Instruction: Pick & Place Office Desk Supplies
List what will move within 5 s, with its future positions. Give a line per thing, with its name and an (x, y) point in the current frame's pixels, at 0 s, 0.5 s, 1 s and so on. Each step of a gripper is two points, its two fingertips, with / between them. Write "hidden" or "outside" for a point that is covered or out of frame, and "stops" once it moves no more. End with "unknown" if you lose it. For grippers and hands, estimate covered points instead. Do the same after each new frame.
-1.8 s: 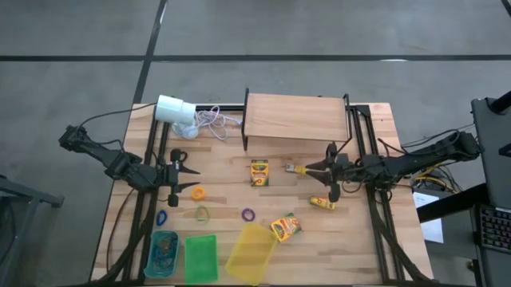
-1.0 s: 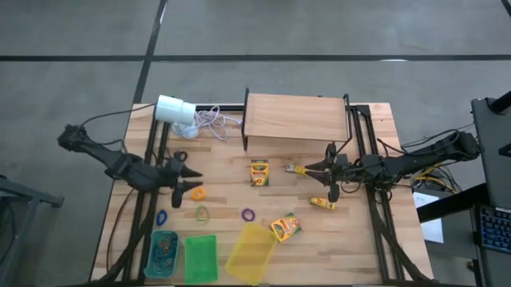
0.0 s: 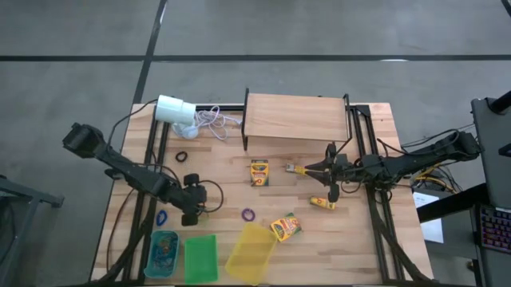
green rubber band: (202, 214) (202, 214) (201, 214) (200, 214) (200, 214) hidden hidden hidden (168, 255) stops
robot's left gripper: (205, 199)/(205, 207) (203, 199)/(203, 207) (201, 201)/(201, 208) (203, 206)/(203, 206) (202, 205)/(202, 205) (191, 214)/(192, 215) (166, 238)/(166, 238) (159, 243)/(159, 244) (158, 248)/(159, 249) stops

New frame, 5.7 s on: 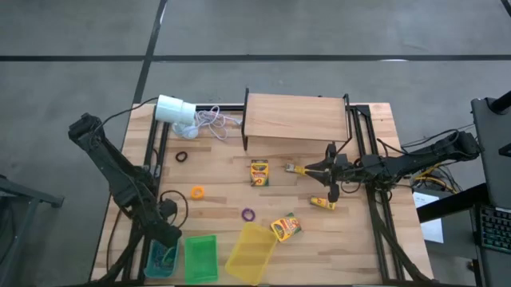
robot's left gripper: (163, 237)/(167, 240) (173, 220)/(176, 224) (196, 196)/(197, 201) (220, 185)/(219, 191) (213, 181)/(211, 187) (206, 181)/(205, 187) (202, 180)/(201, 186) (201, 178)/(200, 184) (200, 176)/(200, 182) (200, 171)/(200, 176) (204, 171)/(204, 177)

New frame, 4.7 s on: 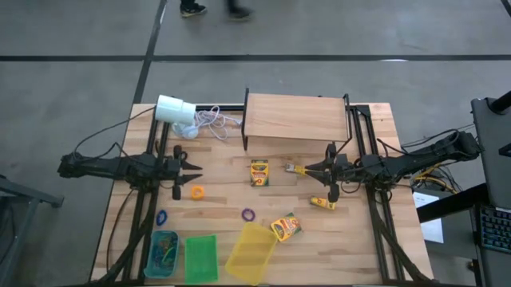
robot's right gripper: (305, 171)/(305, 168) (305, 171)/(305, 167) (305, 171)/(305, 168) (305, 171)/(305, 167) (304, 172)/(305, 169) (307, 173)/(308, 169) (304, 170)/(309, 164) (300, 172)/(304, 162) (295, 174)/(299, 165) stops

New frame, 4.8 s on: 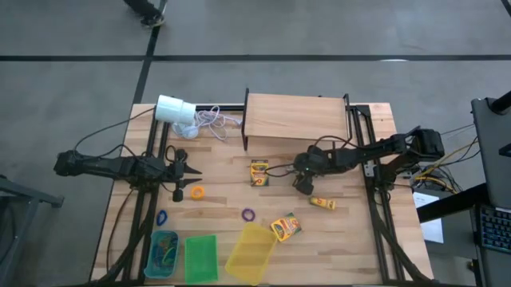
yellow glue stick with clear cap: (298, 169) (298, 170) (299, 171) (295, 171) (285, 176) (271, 190) (255, 205) (248, 221) (240, 232) (247, 239) (255, 243)
robot's right gripper: (296, 176)/(299, 167) (298, 179)/(301, 170) (298, 177)/(300, 172) (294, 176)/(296, 172) (283, 178)/(284, 175) (272, 193)/(272, 189) (257, 208)/(258, 203) (249, 227)/(250, 223) (237, 236)/(239, 232) (251, 243)/(253, 239) (258, 248)/(261, 243)

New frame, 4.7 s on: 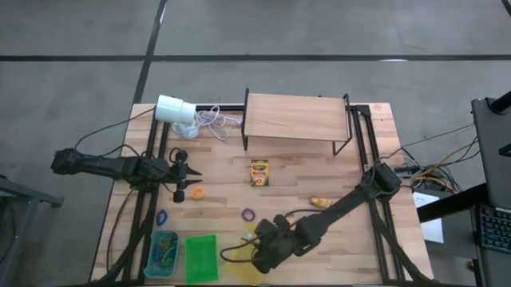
robot's right gripper: (256, 245)/(258, 241) (259, 246)/(262, 242) (256, 247)/(262, 240) (263, 239)/(268, 229) (292, 227)/(296, 215) (293, 246)/(296, 233) (310, 231)/(314, 219) (324, 214)/(329, 205) (325, 204)/(328, 194) (322, 207)/(325, 196) (321, 207)/(324, 198)

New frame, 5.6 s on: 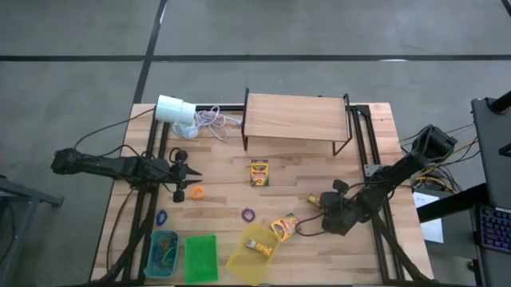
yellow glue stick: (319, 203) (299, 209) (275, 219) (258, 235) (261, 238) stops
robot's right gripper: (319, 207)/(320, 202) (301, 215)/(303, 210) (277, 223)/(278, 216) (256, 240)/(259, 234) (263, 245)/(266, 240) (260, 238)/(264, 234) (259, 241)/(264, 232) (252, 220)/(258, 212) (250, 192)/(256, 185) (268, 213)/(272, 204) (293, 238)/(295, 228)

